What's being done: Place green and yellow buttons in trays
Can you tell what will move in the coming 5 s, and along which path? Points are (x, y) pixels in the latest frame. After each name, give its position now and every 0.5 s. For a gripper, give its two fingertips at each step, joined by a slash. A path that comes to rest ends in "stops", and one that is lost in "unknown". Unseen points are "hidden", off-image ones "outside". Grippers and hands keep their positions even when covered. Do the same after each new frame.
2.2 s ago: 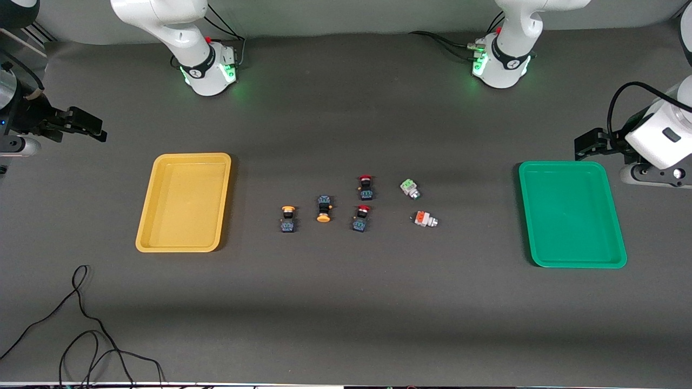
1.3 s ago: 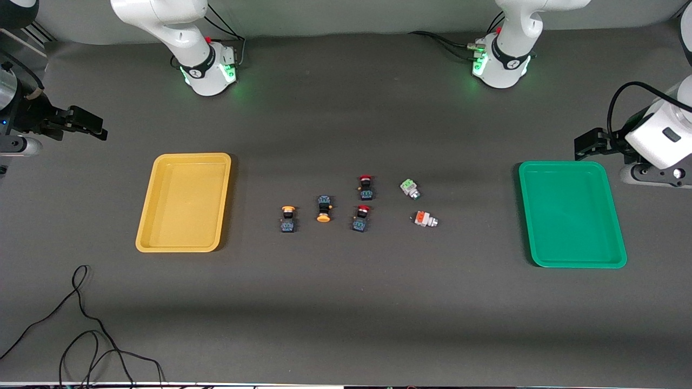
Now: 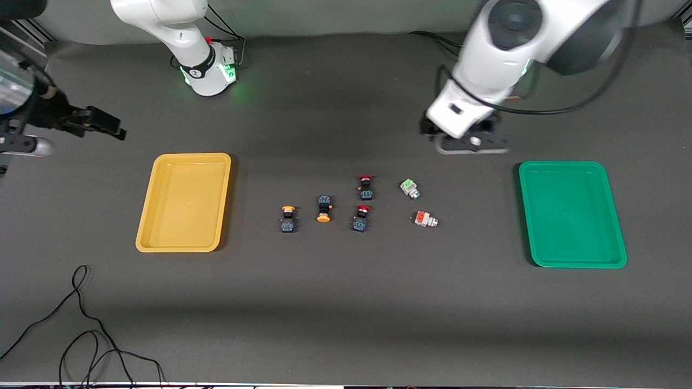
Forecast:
black button with small yellow cap: (288, 219) (288, 219) (288, 219) (288, 219) (288, 219) (264, 217) (226, 214) (188, 214) (198, 208) stops
white and green button: (410, 188) (410, 188) (410, 188) (410, 188) (410, 188) (412, 187) (439, 186) (538, 190) (588, 200) (556, 213) (551, 214)
robot's left gripper: (434, 139)/(471, 137) (418, 149)/(449, 136) (402, 179)/(426, 166) (395, 185)/(416, 173) (401, 187)/(414, 179) (405, 194)/(415, 187) (430, 184)/(443, 178) (549, 179)/(564, 175) (579, 195)/(593, 194) (546, 208)/(558, 208) (557, 205)/(583, 206)
robot's right gripper: (86, 134)/(124, 137) (165, 155)/(201, 161) (231, 198)/(262, 202) (266, 213)/(294, 215) (276, 219)/(299, 221) (274, 222)/(286, 224) (213, 213)/(228, 214) (182, 216)/(195, 216) (192, 209)/(204, 209) (190, 211)/(204, 210) (172, 198)/(197, 196)

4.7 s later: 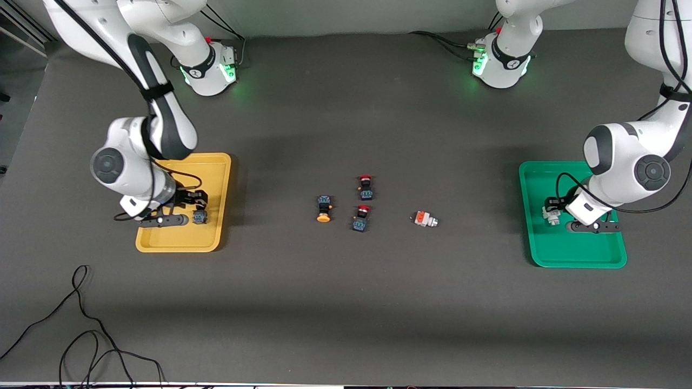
black button with round yellow cap: (323, 209) (323, 209) (323, 209) (323, 209) (323, 209) (327, 209) (305, 209) (230, 198) (175, 201) (164, 207) (170, 212)
white button with orange block: (425, 219) (425, 219) (425, 219) (425, 219) (425, 219) (425, 219) (427, 220) (434, 227) (467, 206) (553, 194) (593, 200)
robot's left gripper: (548, 209)/(563, 209) (581, 201)/(614, 201) (535, 203)/(567, 204) (455, 201)/(483, 189) (423, 215)/(436, 188) (424, 223)/(432, 197) (421, 227)/(428, 203) (425, 228)/(428, 216) (456, 208)/(465, 197) (553, 194)/(566, 187) (609, 195)/(623, 191)
robot's right gripper: (185, 206)/(204, 205) (168, 191)/(197, 191) (228, 190)/(260, 195) (284, 197)/(314, 201) (312, 204)/(339, 209) (316, 210)/(337, 213) (306, 213)/(316, 216) (228, 198)/(240, 200) (161, 206)/(172, 206) (162, 212)/(172, 211) (169, 217)/(178, 216)

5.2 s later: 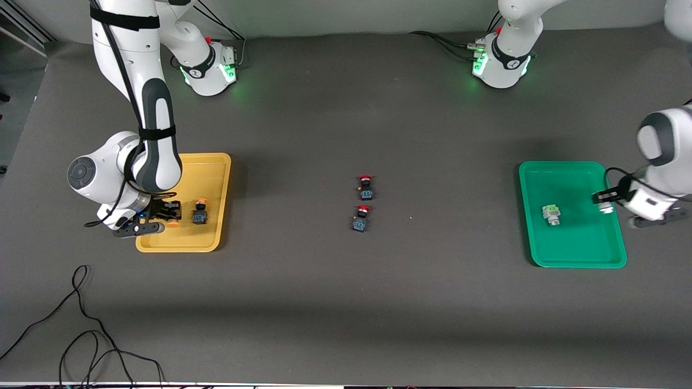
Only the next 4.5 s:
white button with orange block: (605, 202) (589, 204) stops
robot's left gripper: (597, 200)/(610, 197) (579, 203)/(593, 201) (600, 200)/(634, 197) (633, 176)/(675, 173) (604, 146)/(649, 147) (568, 139)/(614, 141) (571, 139)/(616, 140) (571, 139)/(616, 140) (572, 142)/(617, 143) (573, 144)/(619, 145)
robot's right gripper: (168, 218)/(179, 217) (157, 222)/(184, 218) (129, 205)/(160, 201) (60, 162)/(98, 159) (38, 150)/(82, 148) (40, 150)/(84, 150) (37, 167)/(80, 166) (30, 161)/(73, 160) (28, 150)/(70, 147) (56, 145)/(98, 140)

